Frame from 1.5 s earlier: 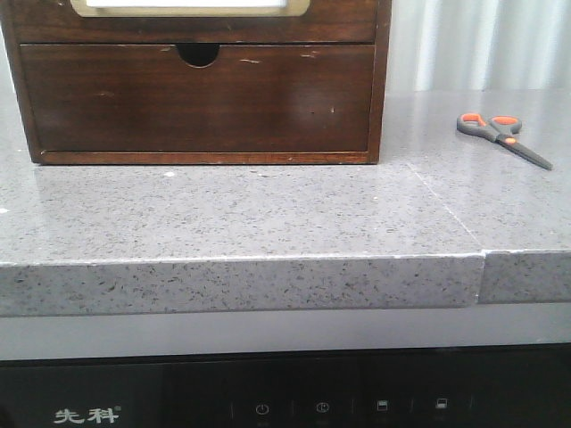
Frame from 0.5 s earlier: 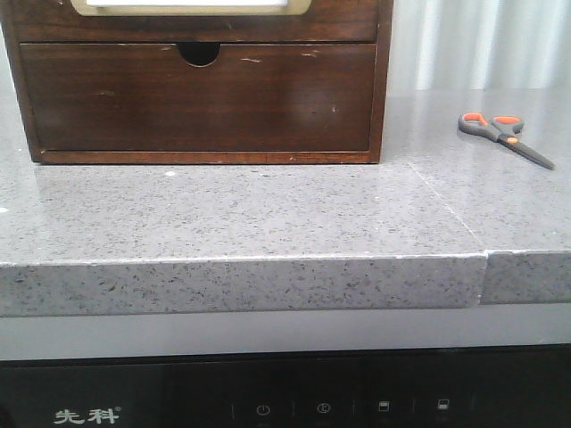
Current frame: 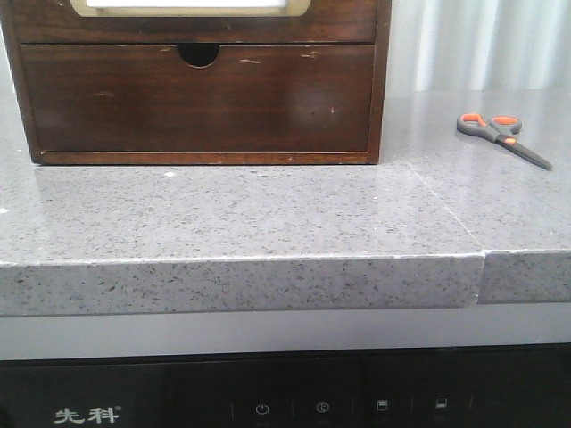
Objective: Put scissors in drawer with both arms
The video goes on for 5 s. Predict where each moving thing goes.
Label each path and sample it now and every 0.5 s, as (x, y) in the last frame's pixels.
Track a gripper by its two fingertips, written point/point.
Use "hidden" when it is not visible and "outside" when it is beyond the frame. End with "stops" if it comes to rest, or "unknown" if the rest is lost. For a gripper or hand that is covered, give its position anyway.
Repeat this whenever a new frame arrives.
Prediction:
wooden drawer with white handle: (195, 21) (195, 21) (195, 21) (195, 21) (195, 21) (195, 21) (195, 21) (195, 21) (199, 24) (208, 31) (213, 36)
left gripper: outside outside outside outside outside (45, 68)/(41, 64) (104, 61)/(100, 57) (127, 38)/(122, 35) (117, 28)/(112, 23) (74, 42)/(68, 36) (51, 75)/(46, 67)

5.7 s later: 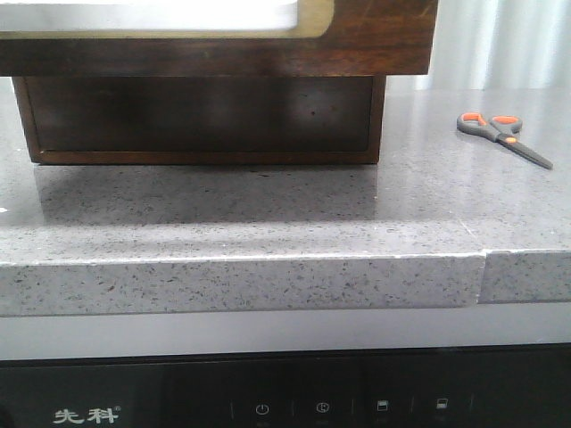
gray and orange scissors: (501, 136) (501, 136) (501, 136) (501, 136) (501, 136) (501, 136) (501, 136) (501, 136) (501, 136) (504, 130) (505, 108)
right gripper: outside outside outside outside outside outside outside (522, 129)/(562, 123) (507, 150)/(541, 148) (520, 144)/(535, 143) (519, 121)/(534, 123)

